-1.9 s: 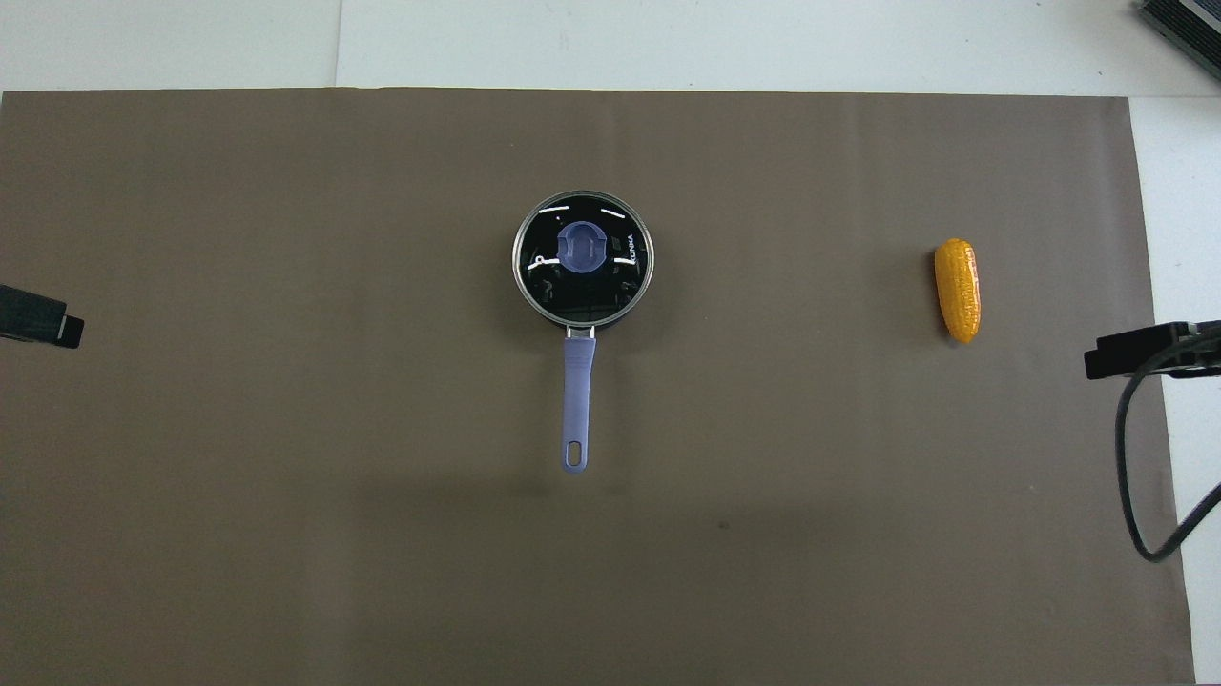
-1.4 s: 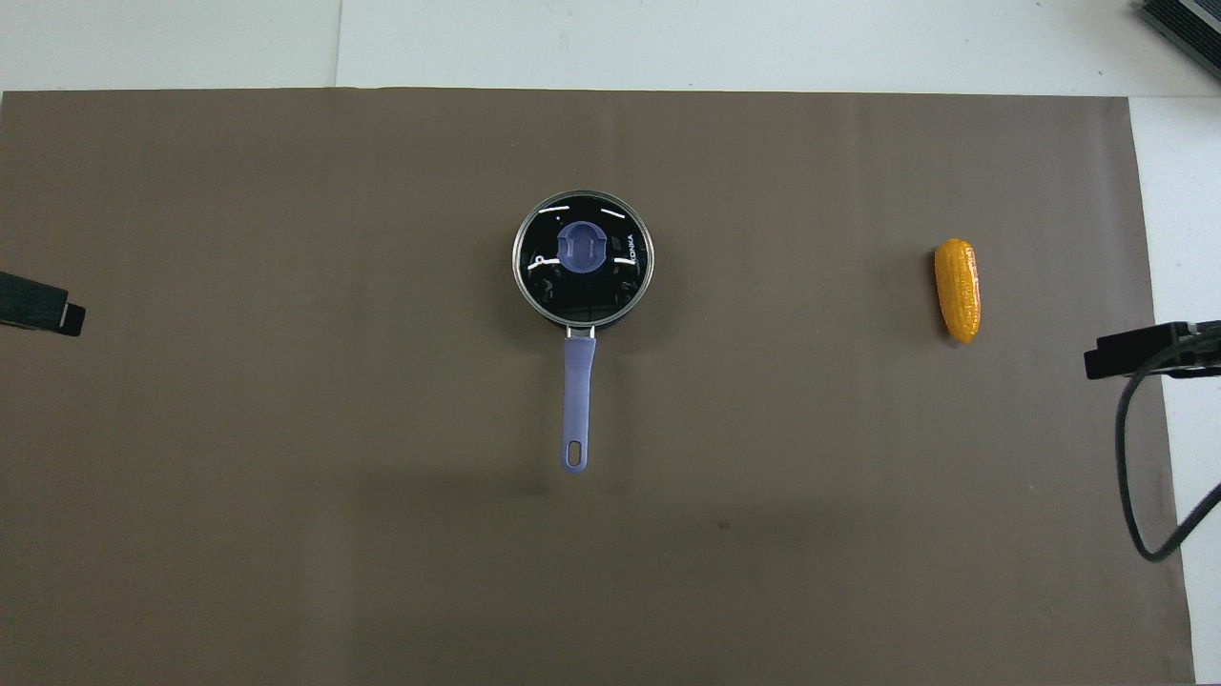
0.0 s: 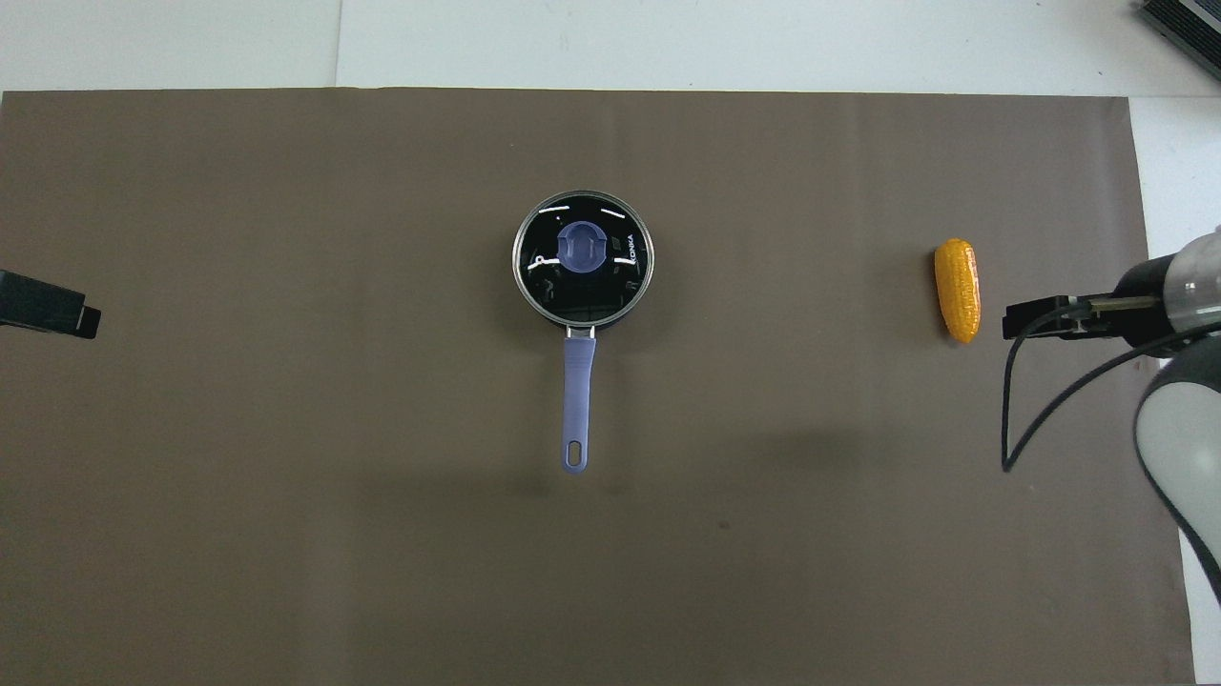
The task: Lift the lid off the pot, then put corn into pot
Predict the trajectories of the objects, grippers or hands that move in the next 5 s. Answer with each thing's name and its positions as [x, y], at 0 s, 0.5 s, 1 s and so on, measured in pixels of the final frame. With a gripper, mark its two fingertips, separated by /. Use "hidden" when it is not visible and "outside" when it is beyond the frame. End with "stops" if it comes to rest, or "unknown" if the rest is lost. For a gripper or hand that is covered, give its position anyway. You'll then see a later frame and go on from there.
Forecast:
glass lid with blue knob: [582, 257] [582, 257] [582, 257] [582, 257] [582, 257] [582, 257] [582, 257] [582, 257] [582, 257] [582, 250] [500, 240]
yellow corn cob: [958, 290] [958, 290] [958, 290] [960, 287] [971, 277] [1006, 261] [1042, 244] [1016, 240] [1003, 242] [992, 244] [924, 256]
robot's left gripper: [81, 322]/outside [108, 289]/outside [337, 252]/[232, 237] [510, 264]/[421, 249] [595, 259]/[515, 256] [621, 250]/[547, 250] [610, 242]/[545, 241] [612, 244]/[548, 243] [604, 246]/[557, 245] [602, 236]/[552, 236] [535, 237]/[482, 240]
robot's right gripper: [1101, 327]/[1009, 328] [1040, 291]/[963, 288] [1010, 282]/[942, 277] [993, 280]/[931, 275] [980, 263]/[952, 265] [1011, 239]/[980, 241] [1053, 228]/[1019, 231] [1024, 218]/[988, 222] [1012, 223]/[977, 226] [1002, 225]/[967, 227] [967, 232]/[932, 233]

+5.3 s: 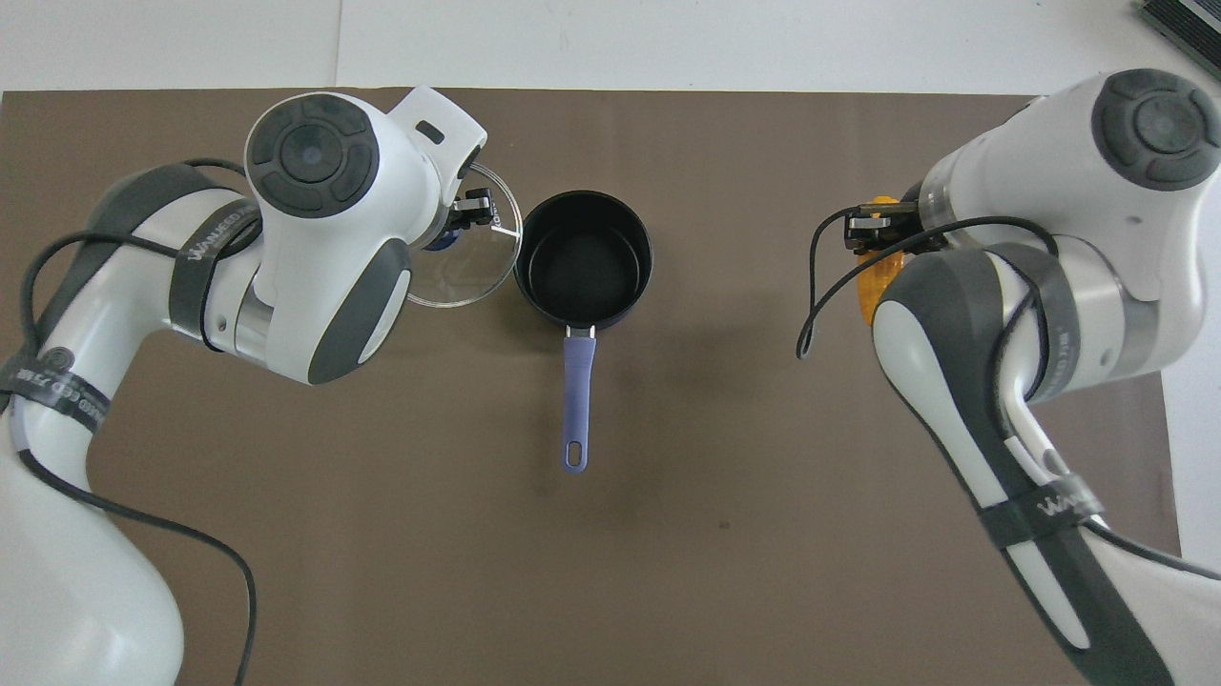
glass lid with blue knob: [450, 234] [354, 245] [275, 270] [246, 287] [247, 296] stops
yellow corn cob: [883, 263] [740, 246] [635, 223] [589, 236] [580, 253] [578, 265] stops
robot's left gripper: [462, 217]/[410, 224] [355, 232]/[305, 234] [280, 258]/[231, 255] [249, 275]/[204, 273] [246, 286]/[202, 284] [252, 292]/[208, 289] [257, 289]/[194, 285] [229, 247]/[151, 239] [127, 240]/[22, 223] [76, 329]/outside [62, 339]/outside
robot's right gripper: [895, 246]/[861, 244] [746, 241]/[714, 233] [656, 202]/[627, 190] [612, 220]/[584, 207] [598, 242]/[571, 232] [599, 252]/[572, 242] [611, 257]/[548, 234] [667, 232]/[595, 201] [831, 229]/[748, 200] [986, 230]/[889, 205] [1125, 248]/[1016, 231]

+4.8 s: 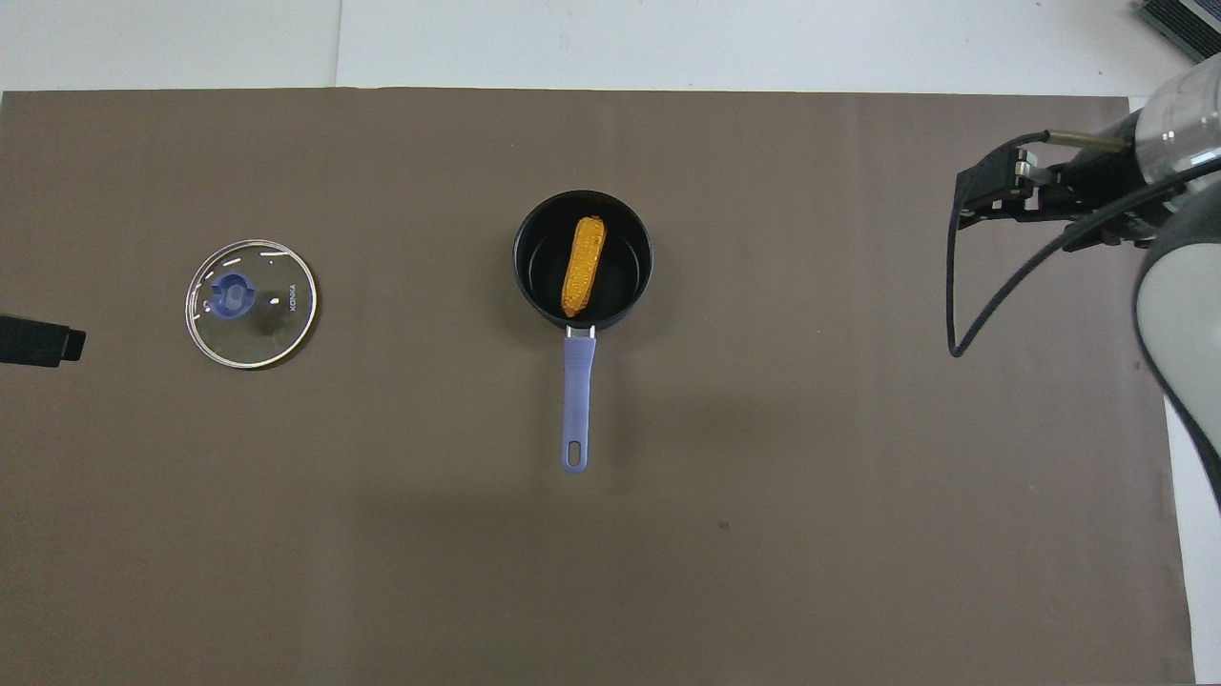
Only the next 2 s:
robot's right gripper: [1069, 238]/[965, 218] [1191, 269]/[1076, 249] outside/[1113, 262] [1214, 305]/[1103, 303] outside/[1125, 332]

